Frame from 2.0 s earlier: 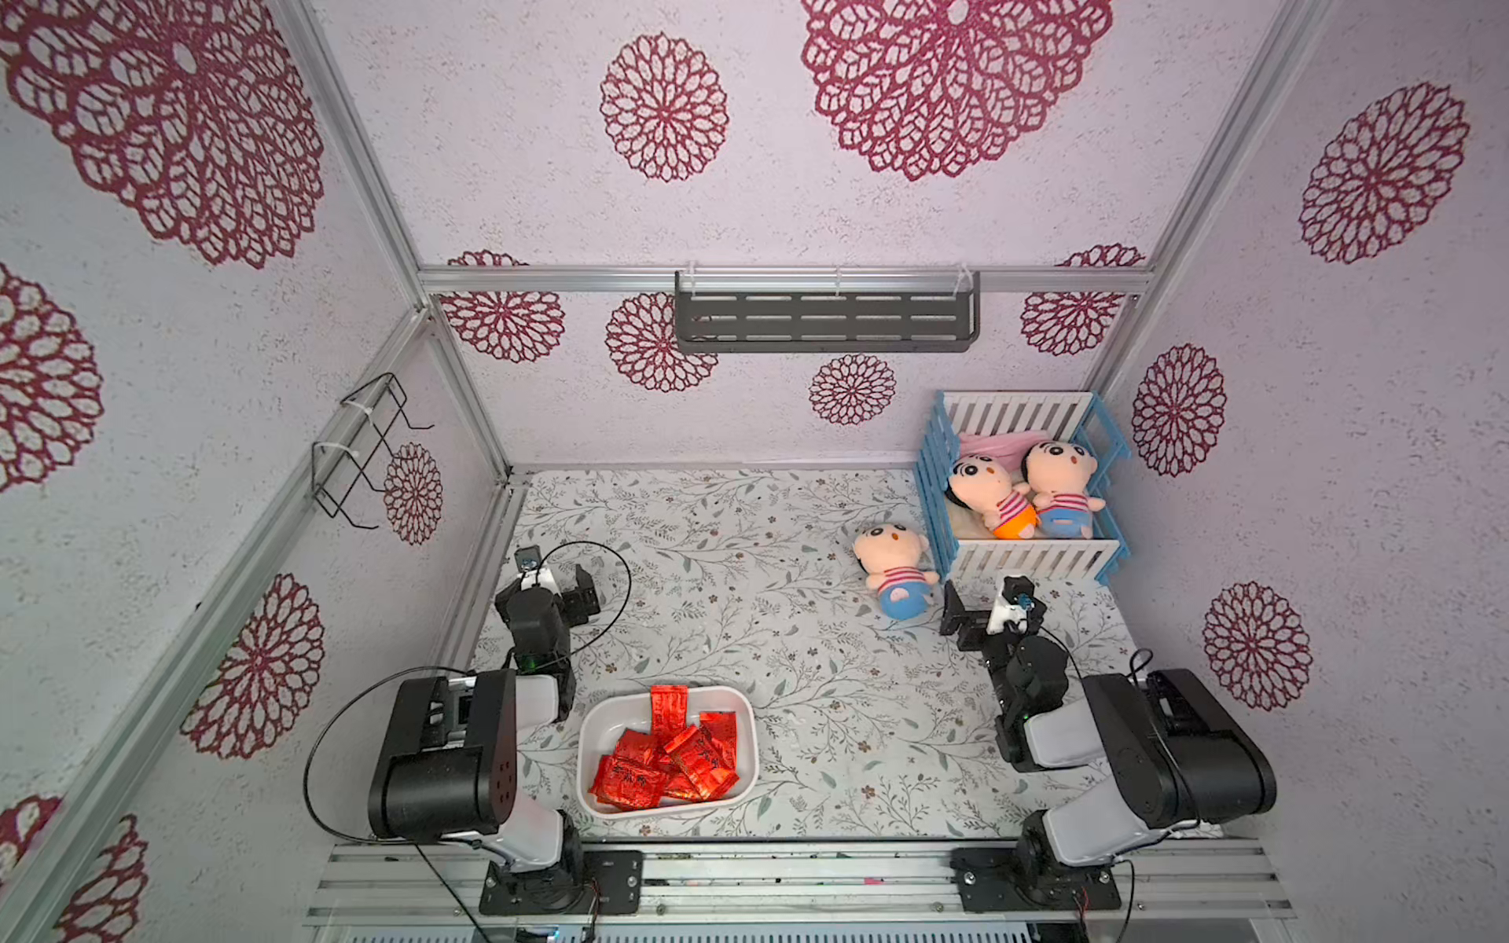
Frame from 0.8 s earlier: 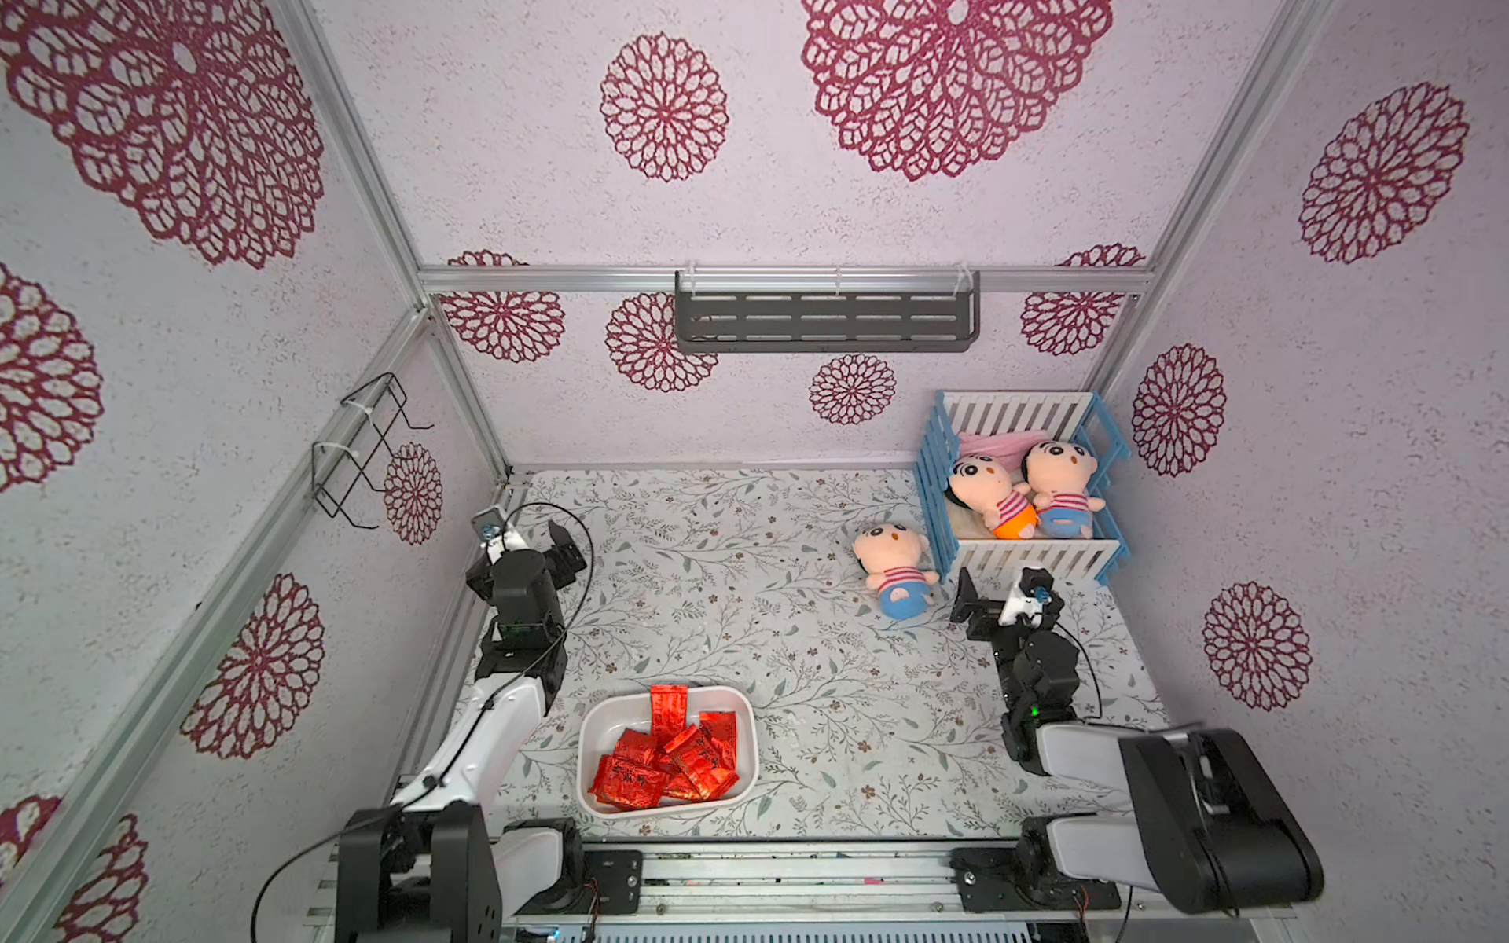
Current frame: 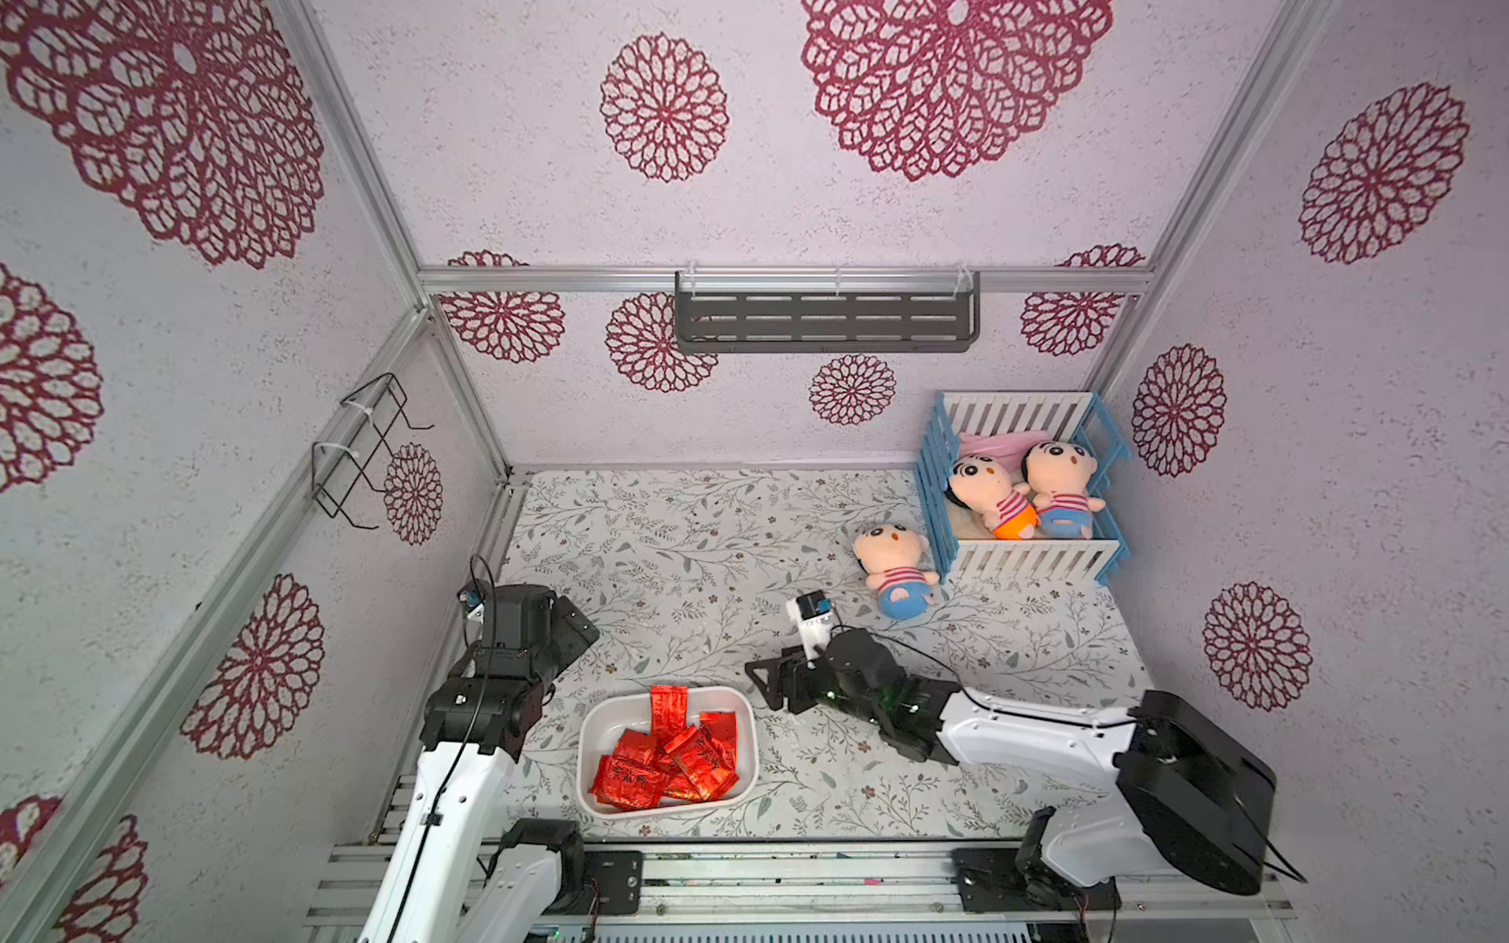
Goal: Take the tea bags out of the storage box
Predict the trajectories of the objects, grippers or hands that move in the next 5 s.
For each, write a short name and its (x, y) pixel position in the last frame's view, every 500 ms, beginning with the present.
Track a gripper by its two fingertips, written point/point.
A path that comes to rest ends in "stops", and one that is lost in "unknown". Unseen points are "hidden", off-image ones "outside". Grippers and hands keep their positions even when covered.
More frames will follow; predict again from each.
white storage box: (667, 750) (670, 750) (707, 713) (729, 673) (729, 677) (730, 678) (729, 674) (713, 665) stops
red tea bag: (670, 712) (672, 712) (706, 679) (733, 644) (733, 646) (732, 647) (729, 644) stops
red tea bag: (627, 783) (632, 783) (670, 743) (692, 699) (693, 703) (694, 706) (697, 705) stops
red tea bag: (700, 761) (705, 761) (739, 725) (759, 691) (759, 693) (759, 694) (760, 689) (750, 677) stops
red tea bag: (632, 757) (634, 757) (669, 721) (689, 680) (691, 684) (691, 686) (690, 686) (673, 680) stops
red tea bag: (717, 740) (719, 740) (750, 706) (769, 677) (769, 679) (769, 680) (767, 677) (750, 672) (737, 679) stops
red tea bag: (674, 780) (677, 780) (711, 742) (727, 703) (729, 705) (729, 708) (729, 704) (716, 688) stops
left gripper: (561, 608)/(594, 632) (566, 618)/(594, 646) (573, 620)/(601, 649) (600, 638)/(624, 658) (639, 670)/(658, 670) (643, 676)/(662, 673) (647, 679)/(664, 674) (638, 667)/(651, 664) stops
right gripper: (747, 670)/(773, 658) (740, 717)/(754, 712) (774, 692)/(785, 687) (797, 673)/(806, 668) (797, 674)/(806, 670) (796, 674)/(805, 670) (792, 669)/(803, 663) (775, 634)/(791, 627) (753, 616)/(773, 608) (733, 630)/(753, 619) (718, 636)/(736, 624)

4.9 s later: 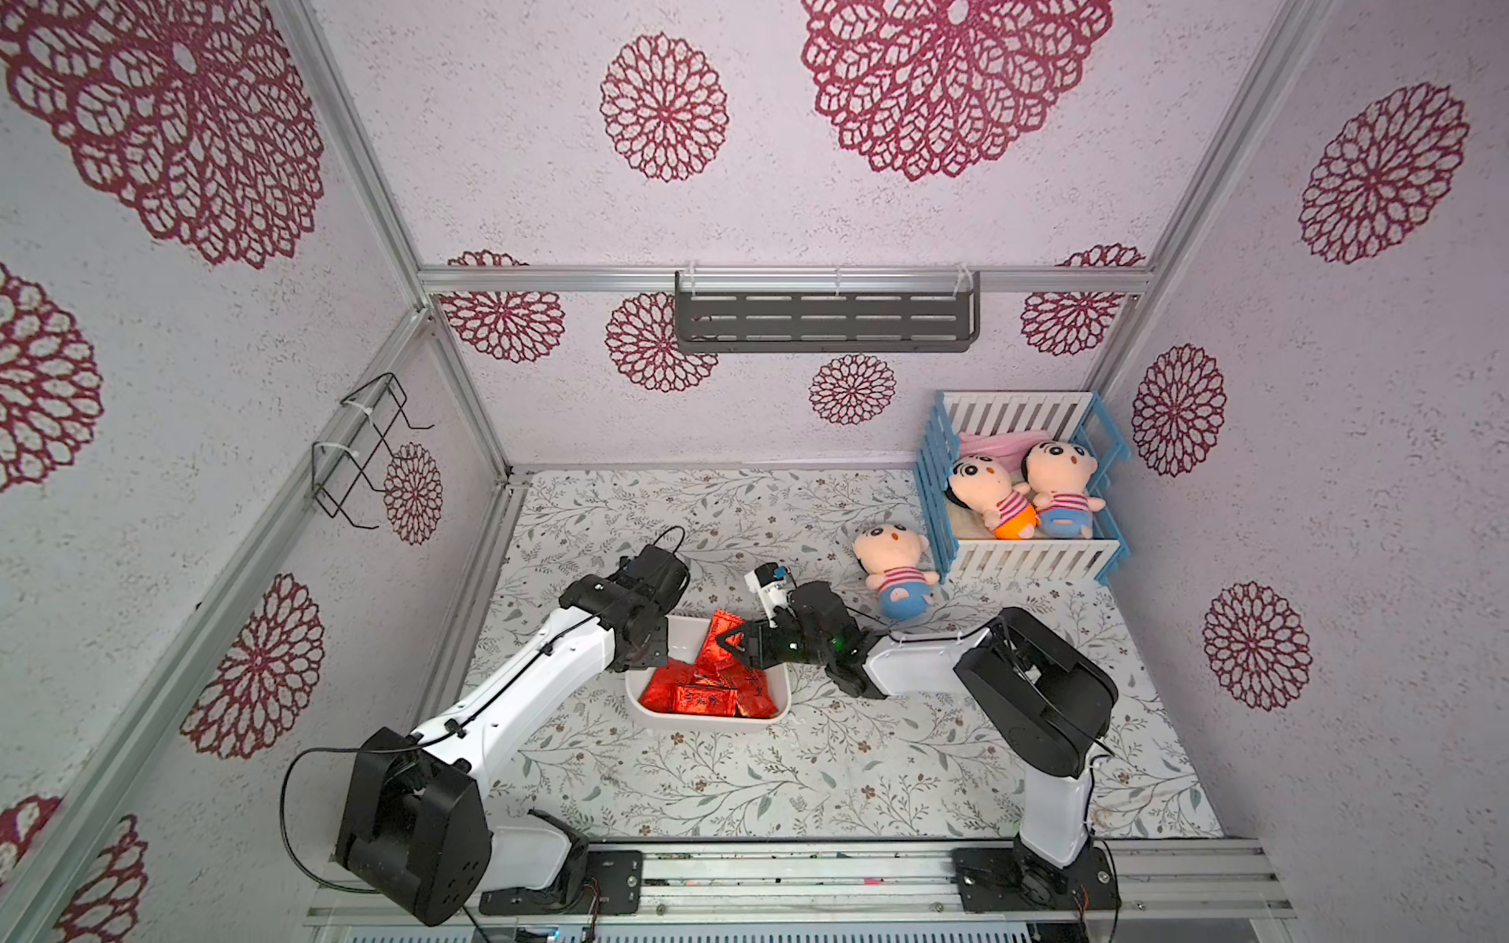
red tea bag: (719, 641) (731, 625) (821, 646) (815, 673) stops
red tea bag: (705, 700) (704, 700) (699, 702) (698, 703) (698, 703) (698, 703) (698, 703) (694, 703) (691, 687) (805, 629) (845, 654)
right gripper: (717, 641)/(738, 627) (736, 623)/(743, 618) (824, 642)/(829, 635) (819, 665)/(824, 658) (815, 660)/(822, 642) (770, 671)/(783, 655) (720, 690)/(738, 678) (712, 700)/(722, 695) (712, 680)/(719, 676) (829, 642)/(832, 635) (866, 674)/(869, 667)

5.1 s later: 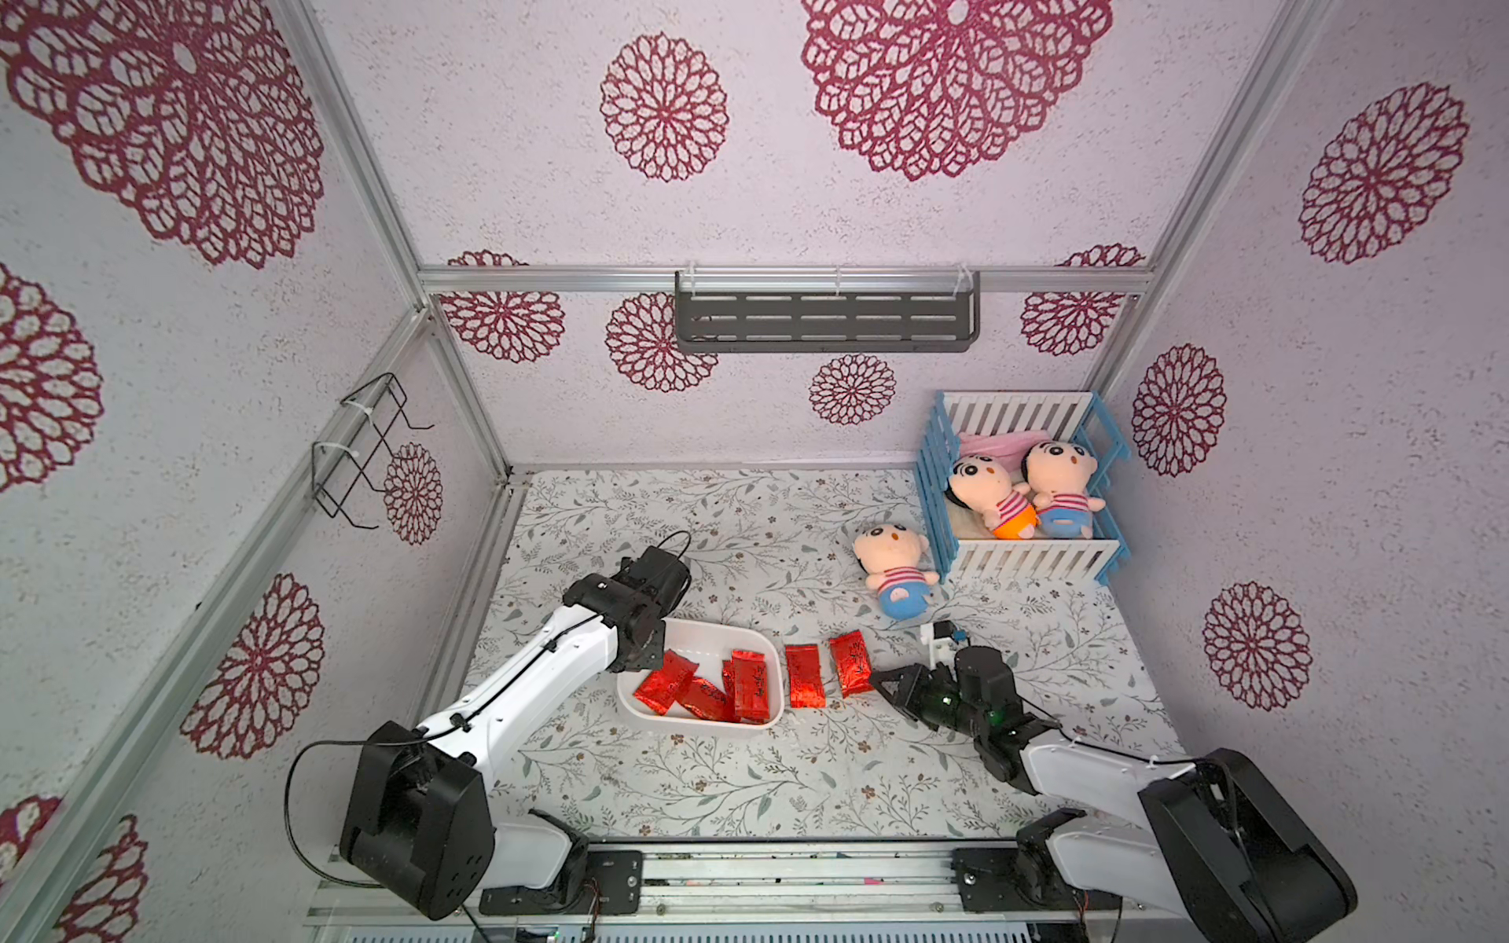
red tea bag: (750, 684) (750, 684) (750, 684) (750, 684) (750, 684) (750, 684) (750, 686) (750, 688) (839, 652) hidden hidden
right gripper: (872, 681)/(875, 674) (872, 691)/(875, 684) (868, 686)/(872, 677) (877, 677)/(875, 662) (788, 627)/(804, 618) (726, 694)/(747, 684) (720, 700)/(740, 689) (726, 705)/(738, 698) (814, 659)/(826, 655) (885, 667)/(897, 665) (887, 679)/(902, 677)

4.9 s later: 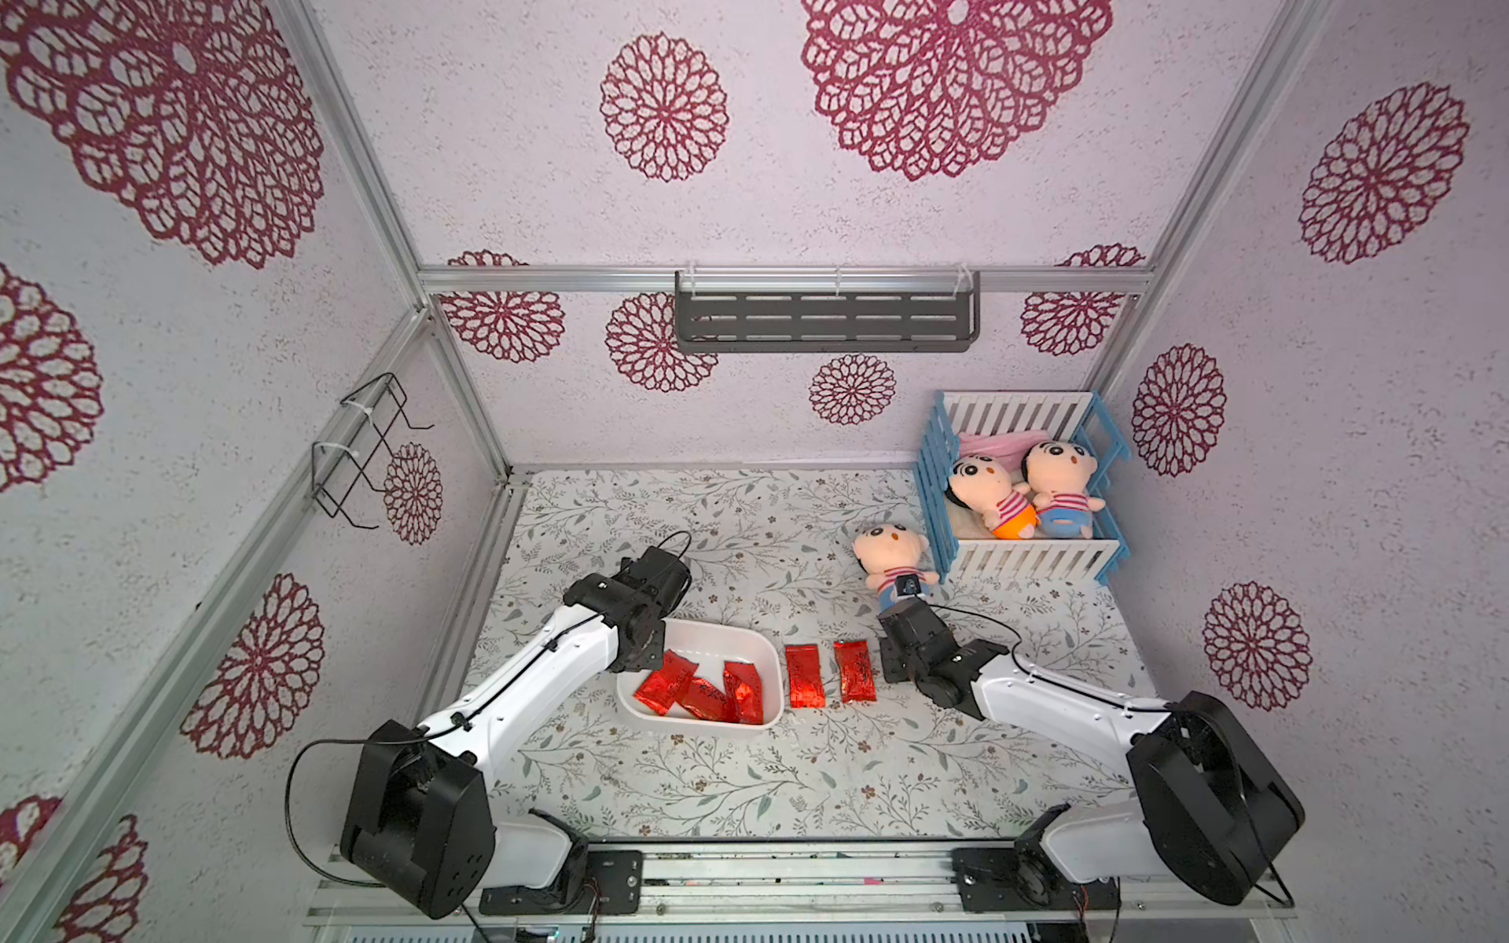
right gripper: (889, 679)/(901, 677) (879, 681)/(905, 679) (894, 667)/(917, 665) (891, 684)/(898, 651) (890, 681)/(896, 648) (890, 672)/(895, 639) (840, 622)/(857, 606) (735, 644)/(755, 631) (666, 664)/(685, 649) (661, 663)/(675, 652) (670, 652)/(678, 645)

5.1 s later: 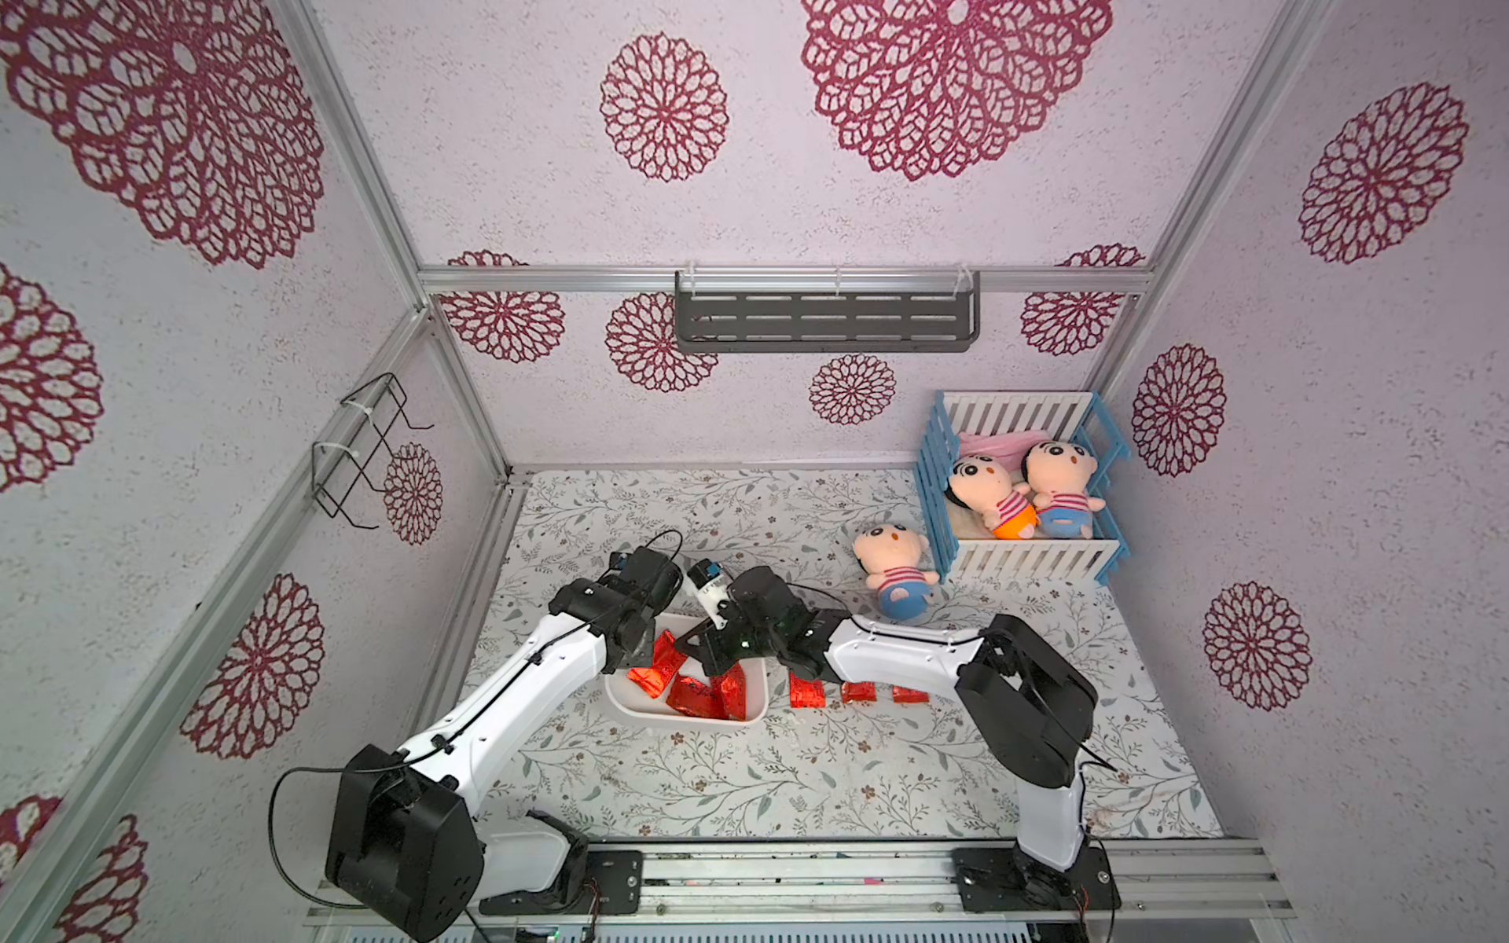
red tea bag: (658, 665) (746, 625) (791, 701) (807, 744) (816, 758) stops
red tea bag: (729, 686) (729, 686) (729, 686) (729, 686) (731, 686) (733, 686) (733, 686) (733, 686) (733, 688) (729, 684) (787, 666)
right gripper: (677, 646)/(684, 639) (766, 615)/(773, 610) (800, 677)/(809, 675) (807, 722)/(819, 722) (810, 733)/(824, 734) (802, 728)/(823, 732) (741, 658)/(764, 648) (715, 691)/(738, 682) (718, 696)/(734, 688) (719, 688)/(729, 684) (787, 678)/(797, 674)

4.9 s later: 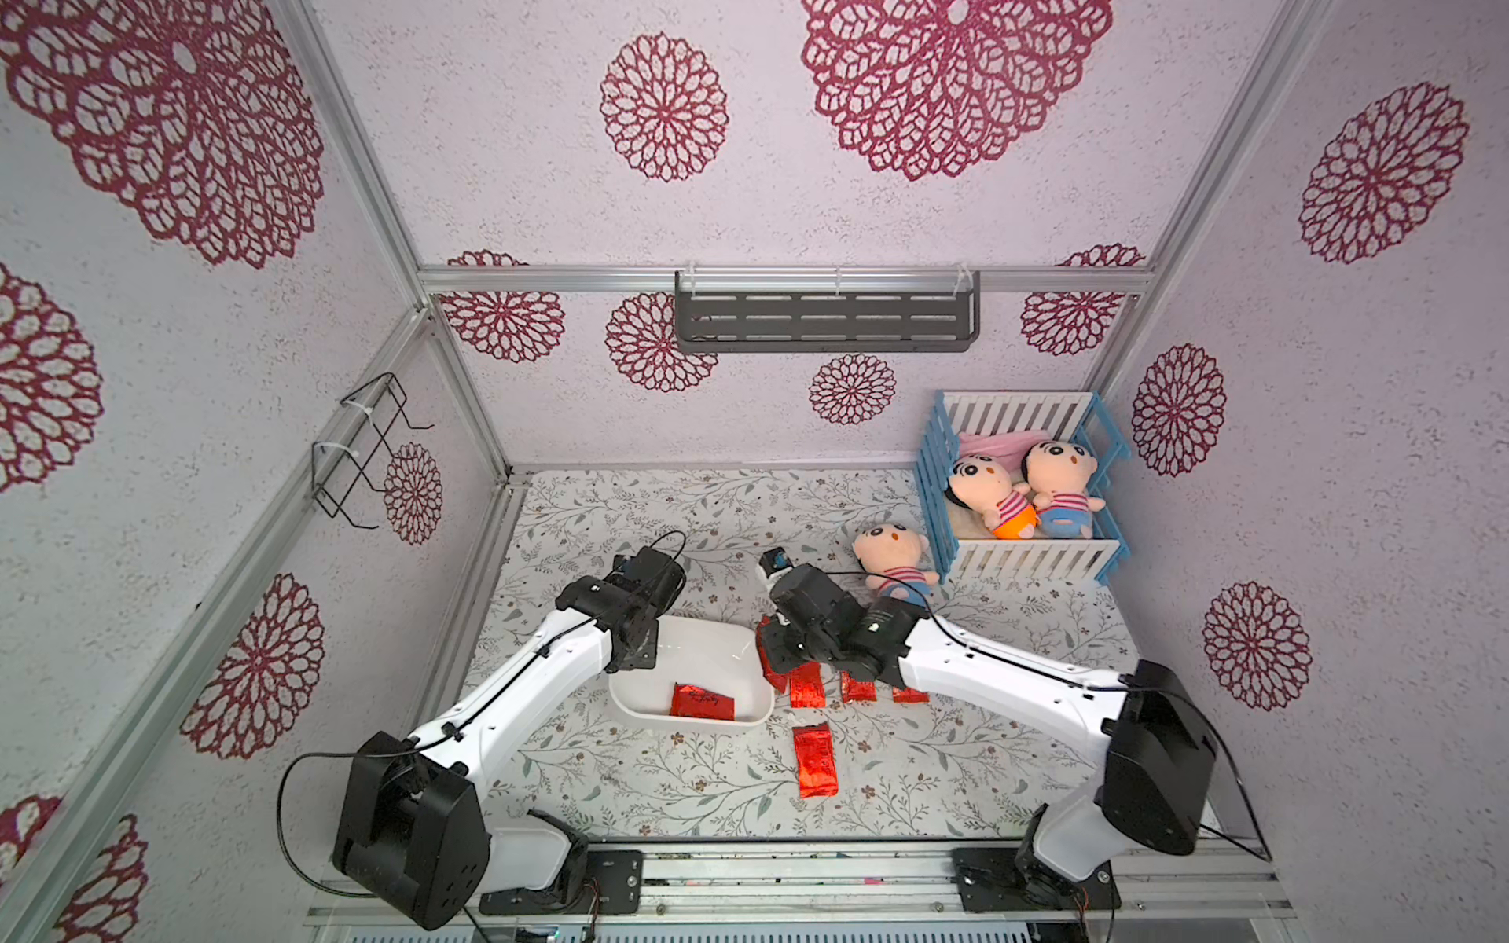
red tea bag: (771, 653) (851, 719) (858, 736) (863, 745) (868, 754) stops
right gripper: (773, 667)/(783, 662) (842, 724)/(851, 719) (844, 743)/(853, 738) (846, 752)/(855, 747) (848, 760)/(859, 754) (844, 764)/(861, 754) (851, 749)/(868, 741) (853, 754)/(864, 735) (852, 777)/(853, 741) (852, 776)/(851, 742) (795, 714)/(812, 698)

